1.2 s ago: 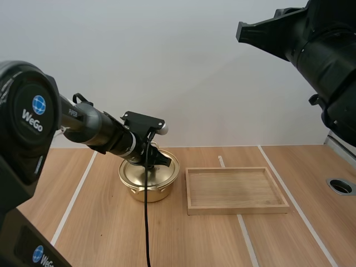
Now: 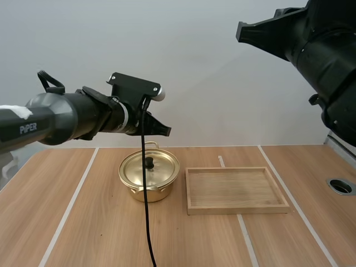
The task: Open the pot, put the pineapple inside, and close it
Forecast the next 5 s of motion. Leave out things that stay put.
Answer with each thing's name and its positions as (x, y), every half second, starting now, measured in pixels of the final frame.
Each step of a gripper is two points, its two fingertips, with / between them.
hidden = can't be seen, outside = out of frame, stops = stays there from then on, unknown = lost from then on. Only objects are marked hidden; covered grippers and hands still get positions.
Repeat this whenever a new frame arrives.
robot's left gripper: (149, 121)/(150, 122) (126, 68)/(126, 68) (93, 17)/(93, 17) (100, 80)/(100, 80) (103, 127)/(103, 127) (99, 134)/(99, 134) (104, 150)/(104, 150) (108, 186)/(108, 186) stops
robot's right gripper: (277, 19)/(277, 19) (281, 29)/(281, 29) (286, 74)/(286, 74) (299, 110)/(299, 110) (281, 127)/(281, 127) (276, 130)/(276, 130) (272, 139)/(272, 139) (264, 169)/(264, 169) (263, 169)/(263, 169) (278, 162)/(278, 162) (226, 184)/(226, 184)

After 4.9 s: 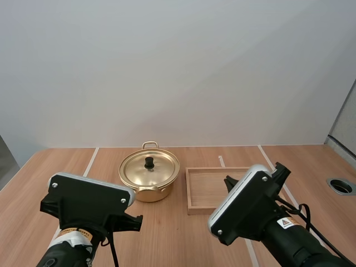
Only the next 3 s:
robot's right gripper: (230, 179)/(230, 179) (240, 175)/(240, 175) (242, 184)/(242, 184) (249, 196)/(249, 196) (250, 192)/(250, 192) stops

